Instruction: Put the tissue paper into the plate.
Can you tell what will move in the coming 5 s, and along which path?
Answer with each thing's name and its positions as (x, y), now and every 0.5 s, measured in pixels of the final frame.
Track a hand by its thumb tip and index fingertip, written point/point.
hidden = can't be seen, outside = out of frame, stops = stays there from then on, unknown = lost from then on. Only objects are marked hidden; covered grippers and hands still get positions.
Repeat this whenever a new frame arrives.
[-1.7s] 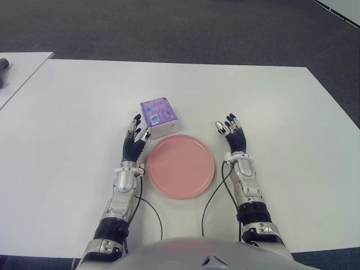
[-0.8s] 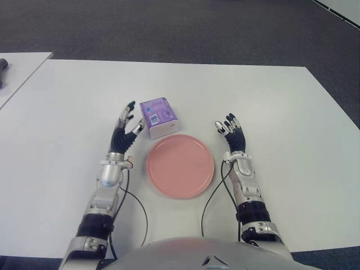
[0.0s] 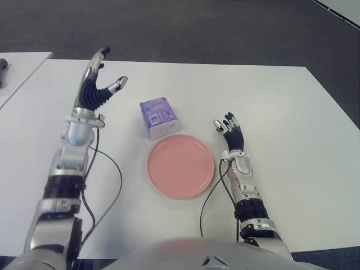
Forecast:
left robot hand: (125, 78)/(108, 48) (134, 87)/(124, 57) (137, 97)/(137, 68) (121, 112)/(135, 87) (114, 115)/(135, 96) (121, 113)/(144, 95) (135, 105)/(158, 83) (149, 101)/(169, 76) (152, 109)/(171, 83) (153, 115)/(172, 93) (151, 116)/(168, 101)

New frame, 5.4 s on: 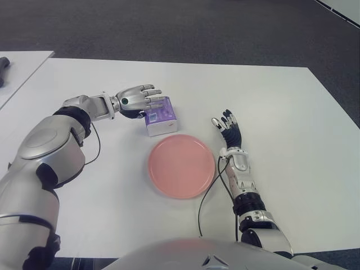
left robot hand: (147, 115)/(163, 105) (135, 116)/(159, 97) (137, 100)/(161, 77) (136, 100)/(161, 77) (136, 106)/(160, 84) (135, 112)/(159, 92) (135, 116)/(159, 96) (136, 120)/(160, 101) (139, 124)/(162, 105) (142, 125)/(165, 107) (144, 126)/(167, 108)

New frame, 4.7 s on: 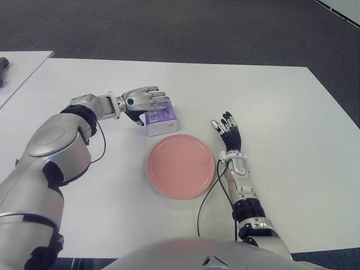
left robot hand: (143, 125)/(166, 107) (145, 127)/(167, 109) (148, 129)/(169, 110) (149, 131)/(170, 111) (151, 132)/(170, 112) (151, 133)/(170, 112) (151, 134)/(170, 113) (151, 134)/(169, 113) (152, 134)/(168, 113) (154, 131)/(165, 112) (155, 131)/(166, 112)
right robot hand: (212, 121)/(227, 113) (212, 123)/(227, 113) (213, 124)/(227, 114) (213, 125)/(227, 115) (213, 126)/(228, 117) stops

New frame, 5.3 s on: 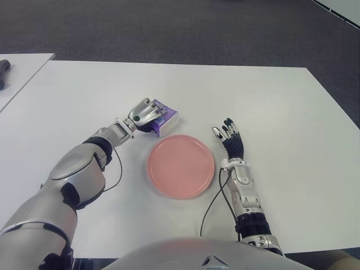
purple tissue pack: (160, 118) (160, 114) (161, 108) (169, 96) (182, 84) (189, 106) (197, 138) (189, 153) (188, 155) (187, 154) (184, 155)
left robot hand: (156, 131)/(166, 112) (158, 127)/(165, 106) (161, 120)/(165, 97) (168, 109)/(169, 82) (178, 100)/(179, 68) (181, 120)/(189, 90) (184, 149)/(200, 122) (177, 163)/(195, 140) (177, 165)/(195, 144) (175, 165)/(194, 144) (175, 168)/(192, 146)

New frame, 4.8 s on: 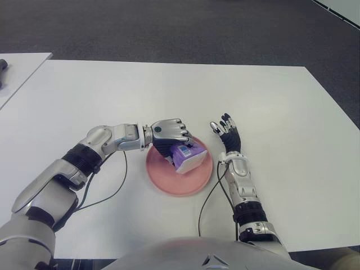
purple tissue pack: (186, 154) (181, 156) stops
left robot hand: (174, 165)/(193, 144) (176, 173)/(191, 150) (179, 174)/(191, 150) (180, 174)/(191, 151) (179, 174)/(191, 151) (181, 164)/(200, 136) (176, 126)/(194, 92) (167, 93)/(183, 58) (140, 65)/(157, 36) (140, 84)/(143, 63) (146, 109)/(137, 89)

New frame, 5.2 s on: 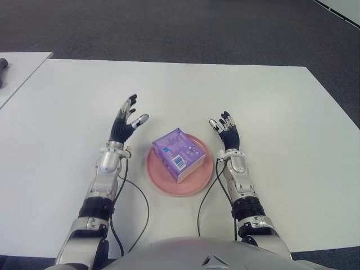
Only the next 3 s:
left robot hand: (148, 116)/(136, 96) (147, 124)/(132, 106) (148, 128)/(132, 111) (147, 126)/(131, 109) (145, 126)/(132, 110) stops

